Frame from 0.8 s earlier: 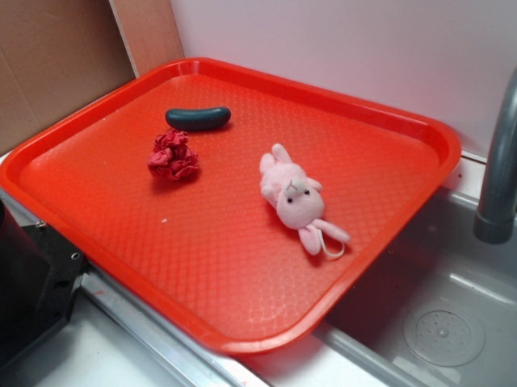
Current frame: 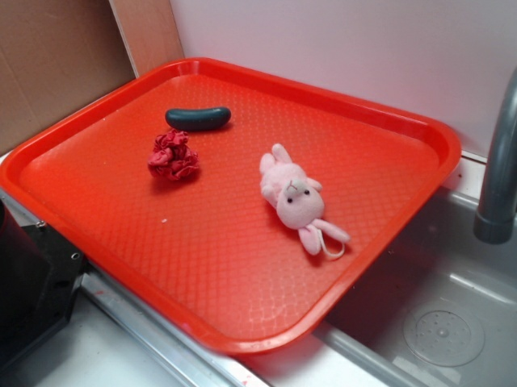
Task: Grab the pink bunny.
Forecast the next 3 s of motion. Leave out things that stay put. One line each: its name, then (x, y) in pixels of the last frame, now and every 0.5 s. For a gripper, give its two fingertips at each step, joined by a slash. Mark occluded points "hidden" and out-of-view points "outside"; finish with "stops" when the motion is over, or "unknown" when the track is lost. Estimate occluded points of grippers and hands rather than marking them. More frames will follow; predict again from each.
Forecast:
pink plush bunny: (296, 197) (296, 197) (296, 197) (281, 171) (255, 129) (230, 87) (214, 61)
robot's right gripper: outside (138, 49)/(217, 20) (228, 146)/(298, 112) (270, 203)/(333, 179) (285, 213)/(329, 197) (256, 159)/(304, 153) (175, 31)/(218, 33)

